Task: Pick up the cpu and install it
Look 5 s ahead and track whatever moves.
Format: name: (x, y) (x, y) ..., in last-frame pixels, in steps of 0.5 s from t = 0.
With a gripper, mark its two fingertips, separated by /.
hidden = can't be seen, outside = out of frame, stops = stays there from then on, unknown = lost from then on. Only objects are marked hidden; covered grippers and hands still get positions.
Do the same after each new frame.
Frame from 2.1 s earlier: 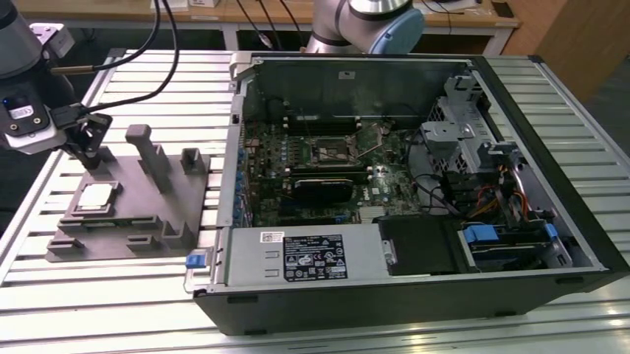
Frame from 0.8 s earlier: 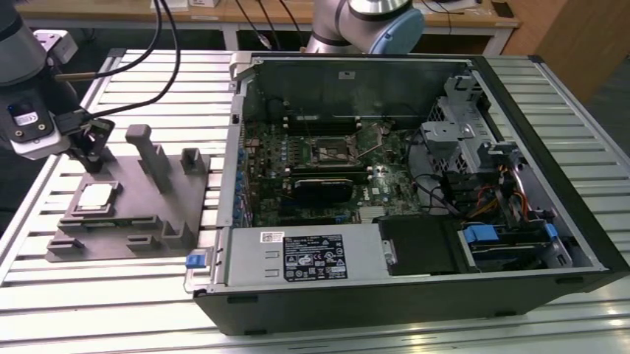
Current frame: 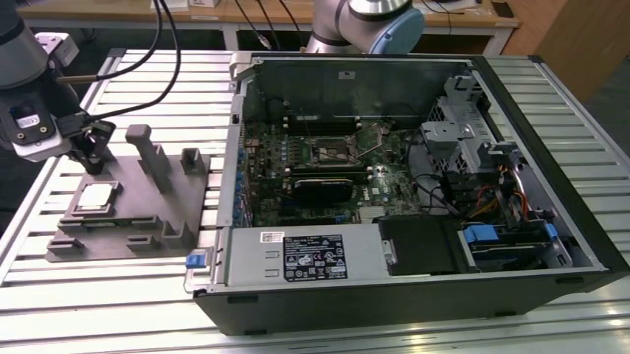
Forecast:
gripper: (107, 179)/(106, 179) (107, 180)/(107, 180) (107, 180)/(107, 180) (108, 181)/(107, 181) (108, 182)/(108, 182) (109, 183)/(108, 183) (109, 185)/(109, 185) (109, 187)/(108, 187) stops

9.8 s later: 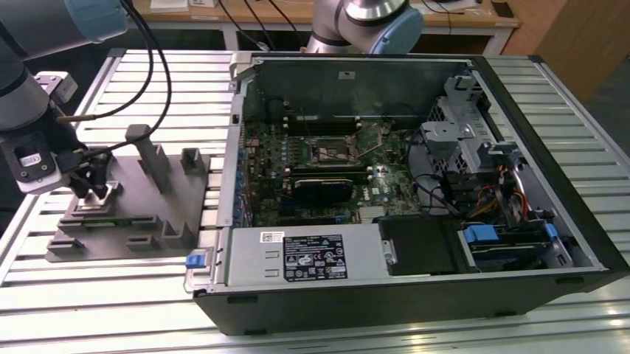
gripper: (110, 202)/(98, 202) (116, 202)/(91, 202) (119, 201)/(86, 201) (120, 201)/(84, 201) (121, 202)/(85, 202) (122, 203)/(86, 203) stops

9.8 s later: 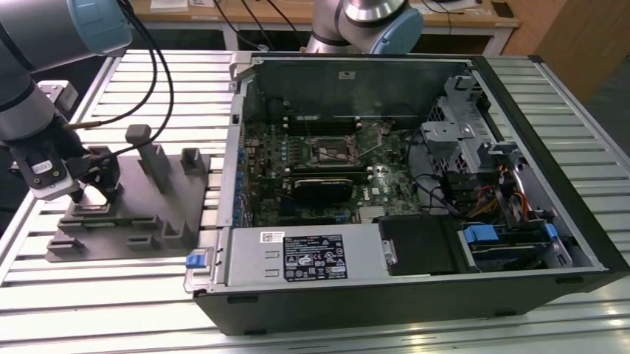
silver square CPU: (96, 195) (94, 194) (93, 193) (90, 190) (88, 187) (86, 185) (83, 182) (80, 179) (77, 176) (74, 173) (71, 169)
gripper: (120, 205)/(93, 206) (119, 205)/(92, 206) (118, 203)/(91, 205) (116, 201)/(89, 203) (114, 198)/(87, 200) (112, 196)/(84, 197) (110, 193)/(82, 194) (108, 190)/(79, 191) (106, 187)/(77, 188) (103, 184)/(74, 185) (101, 180)/(72, 182)

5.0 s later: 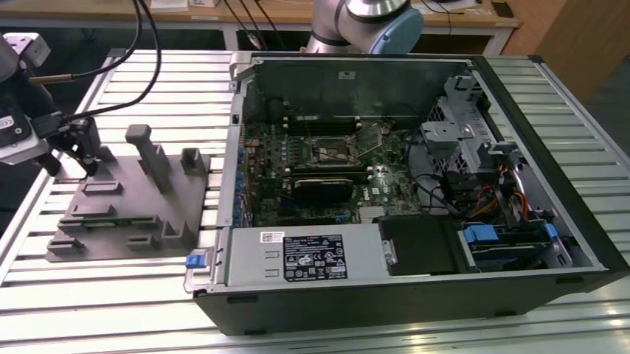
silver square CPU: (71, 169) (68, 165) (65, 162) (62, 157) (59, 153) (55, 148) (52, 144) (49, 139) (45, 134) (41, 129) (38, 125)
gripper: (101, 180)/(72, 182) (99, 176)/(69, 178) (96, 172)/(66, 174) (93, 169)/(63, 170) (91, 164)/(60, 166) (88, 160)/(56, 162) (85, 156)/(53, 157) (82, 151)/(49, 152) (79, 146)/(46, 148) (76, 142)/(43, 144) (74, 138)/(40, 140)

